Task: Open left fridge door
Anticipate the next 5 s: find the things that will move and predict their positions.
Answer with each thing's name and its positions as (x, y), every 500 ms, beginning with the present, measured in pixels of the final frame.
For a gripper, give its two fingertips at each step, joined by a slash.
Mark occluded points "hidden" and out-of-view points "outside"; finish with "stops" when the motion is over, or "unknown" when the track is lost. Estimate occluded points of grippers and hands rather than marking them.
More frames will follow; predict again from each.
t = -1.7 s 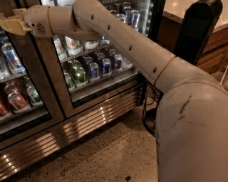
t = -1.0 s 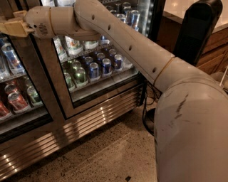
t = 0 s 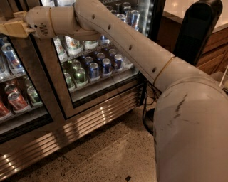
gripper: (0, 26)/(0, 20) (0, 26)/(0, 20) (0, 26)/(0, 20) (0, 27)/(0, 21) (0, 28)/(0, 22) (0, 28)/(0, 22) (0, 29)/(0, 23) (0, 29)/(0, 23) stops

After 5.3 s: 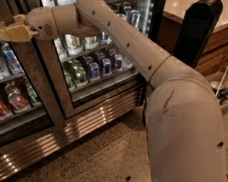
gripper: (0, 31)/(0, 24) (0, 32)/(0, 24) (0, 33)/(0, 25) (0, 33)/(0, 25) (0, 33)/(0, 26) (0, 34)/(0, 26) (0, 34)/(0, 27) (0, 35)/(0, 28) (0, 36)/(0, 28) (0, 34)/(0, 26) (0, 33)/(0, 25)

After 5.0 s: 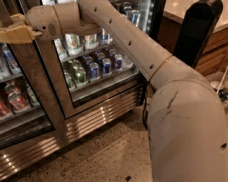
steel-framed glass fridge door: (24, 91) (24, 91) (24, 92) (24, 92) (24, 93) (24, 93) (24, 94) stops
gripper: (0, 33)/(0, 25) (0, 35)/(0, 26) (0, 37)/(0, 27) (0, 38)/(0, 28) (0, 39)/(0, 29) (0, 41)/(0, 31) (0, 42)/(0, 32) (0, 43)/(0, 32) (0, 44)/(0, 33) stops

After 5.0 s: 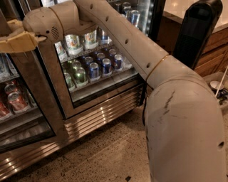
gripper: (0, 45)/(0, 35) (0, 46)/(0, 35) (0, 46)/(0, 35) (0, 46)/(0, 35) (0, 48)/(0, 35) (0, 50)/(0, 35) (0, 52)/(0, 36) (5, 62)/(0, 34) (11, 72)/(0, 32) (18, 82)/(1, 34) (21, 88)/(6, 35)

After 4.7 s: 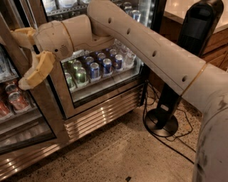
steel-framed glass fridge door: (24, 97) (24, 97) (24, 98) (24, 100) (24, 101) (24, 102) (24, 102) stops
gripper: (21, 85)/(1, 38) (21, 89)/(8, 33) (25, 90)/(18, 32) (28, 90)/(24, 32) (26, 90)/(23, 29) (28, 89)/(21, 30) (30, 89)/(20, 32) (31, 88)/(19, 33) (32, 87)/(19, 35) (36, 86)/(18, 35) (38, 86)/(19, 34)

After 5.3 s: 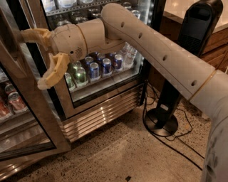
steel-framed glass fridge door: (24, 104) (24, 106) (24, 107) (24, 111) (24, 111) (24, 111) (24, 112) (24, 113) (24, 114) (24, 116) (24, 117)
gripper: (39, 86)/(19, 34) (41, 88)/(18, 36) (42, 91)/(17, 37) (45, 94)/(16, 40) (47, 95)/(17, 41) (49, 96)/(17, 41) (52, 97)/(17, 42) (54, 98)/(17, 43) (57, 100)/(17, 45) (56, 101)/(17, 46) (56, 104)/(21, 49)

